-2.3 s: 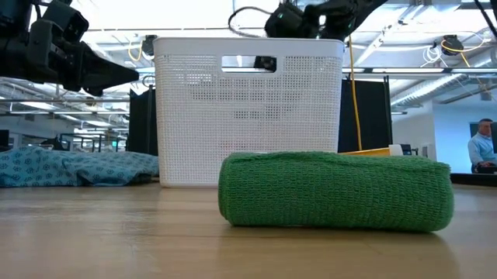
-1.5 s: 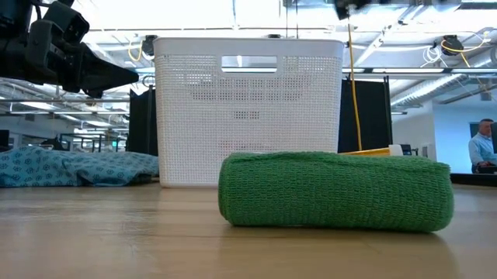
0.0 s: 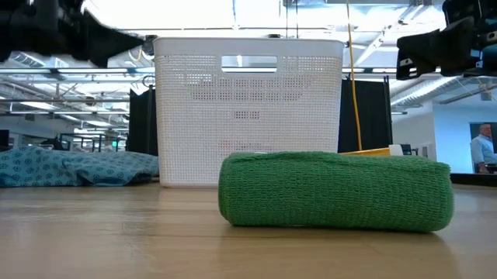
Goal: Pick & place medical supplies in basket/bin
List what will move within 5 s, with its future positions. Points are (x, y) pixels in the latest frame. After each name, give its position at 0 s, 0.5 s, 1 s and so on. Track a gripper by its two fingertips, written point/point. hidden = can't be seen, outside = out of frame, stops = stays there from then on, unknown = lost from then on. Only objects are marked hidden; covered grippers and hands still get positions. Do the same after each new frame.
orange and white package: (359, 164) (359, 164) (359, 164) (359, 164) (359, 164) (369, 167) (379, 169) stops
robot's left gripper: (143, 38)/(143, 38) outside outside (287, 49)/(230, 72) (285, 110)/(214, 149) (299, 143)/(235, 177) (287, 185)/(237, 209) (286, 130)/(249, 153) outside outside outside

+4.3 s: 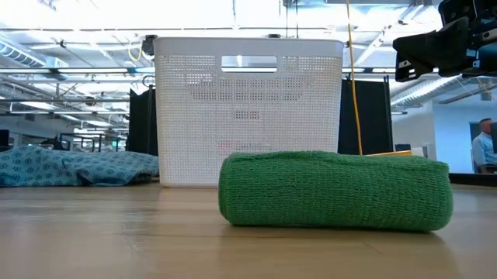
robot's left gripper: outside outside outside (237, 19)/(243, 9) (254, 125)/(261, 120) (250, 155)/(257, 151) (249, 126)/(261, 120) (214, 35)/(217, 30) (151, 55)/(151, 55) (141, 75)/(141, 74) (141, 72)/(141, 72)
robot's right gripper: (396, 37)/(396, 37) (396, 39)/(396, 39) (396, 37)/(396, 37) (396, 34)/(396, 34) (396, 41)/(396, 41) (396, 40)/(396, 40) (396, 41)/(396, 41) (396, 42)/(396, 42) (396, 43)/(396, 43) (394, 42)/(394, 42) (381, 4)/(381, 4)

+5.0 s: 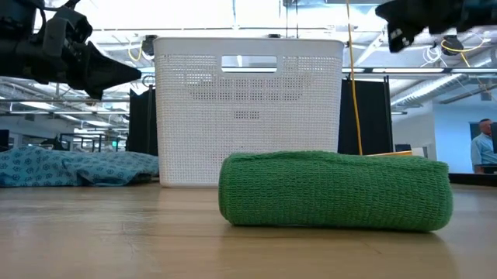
orange and white package: (379, 169) (379, 169) (379, 169) (379, 169) hidden hidden hidden (398, 5) hidden (277, 2) hidden
robot's right gripper: (381, 4)/(381, 4) outside/(362, 3) (370, 66)/(363, 93) (377, 138)/(373, 149) (390, 191)/(382, 190) (361, 123)/(346, 132) outside outside/(387, 9) outside (258, 41)/(259, 44) (245, 117)/(242, 116)

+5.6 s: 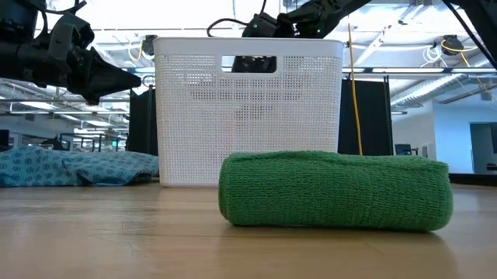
robot's left gripper: (141, 80)/(141, 78) (141, 81)/(141, 79) (141, 81)/(140, 80) (141, 81)/(141, 80) (141, 82)/(141, 80) (141, 82)/(141, 80) (143, 66)/(142, 64) outside (260, 63)/(259, 60) (276, 142)/(250, 121) (282, 179)/(267, 182)
robot's right gripper: (242, 116)/(240, 114) (245, 50)/(246, 52) outside outside outside (421, 17)/(421, 17) (418, 25)/(418, 25) (418, 27)/(418, 27) (418, 27)/(418, 27) (417, 29)/(417, 29) (412, 33)/(412, 33)

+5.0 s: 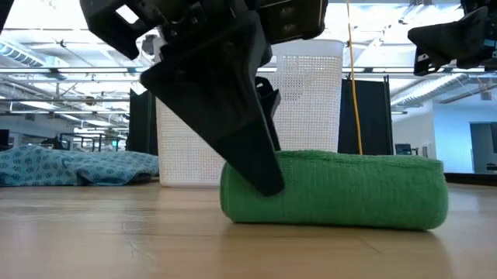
rolled green towel: (334, 190) (318, 72) hidden hidden (134, 23) hidden (258, 81) hidden hidden hidden hidden
orange and white package: (211, 161) (211, 161) (211, 161) (211, 161) (211, 161) (211, 161) (211, 161) (212, 161) (208, 163) (202, 166) (197, 168)
robot's left gripper: (282, 179)/(267, 182) (284, 142)/(280, 140) outside outside (132, 31)/(131, 25) (186, 7)/(187, 3) (237, 89)/(239, 87) (240, 104)/(242, 102) (226, 137)/(228, 137) (229, 148)/(233, 148) (225, 63)/(229, 54)

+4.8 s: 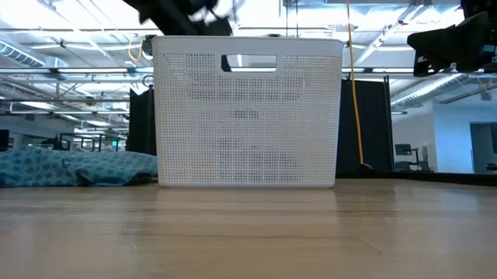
robot's left gripper: (230, 98)/(238, 94) (182, 18)/(180, 12) (126, 57)/(126, 57) (126, 63)/(126, 63) (134, 58)/(134, 58) (123, 42)/(123, 42) (120, 50)/(120, 50) (126, 72)/(125, 71) stops
robot's right gripper: (412, 38)/(412, 38) (412, 37)/(412, 37) (407, 37)/(407, 37) (400, 37)/(400, 37) (386, 48)/(386, 48) (390, 40)/(390, 40) stops

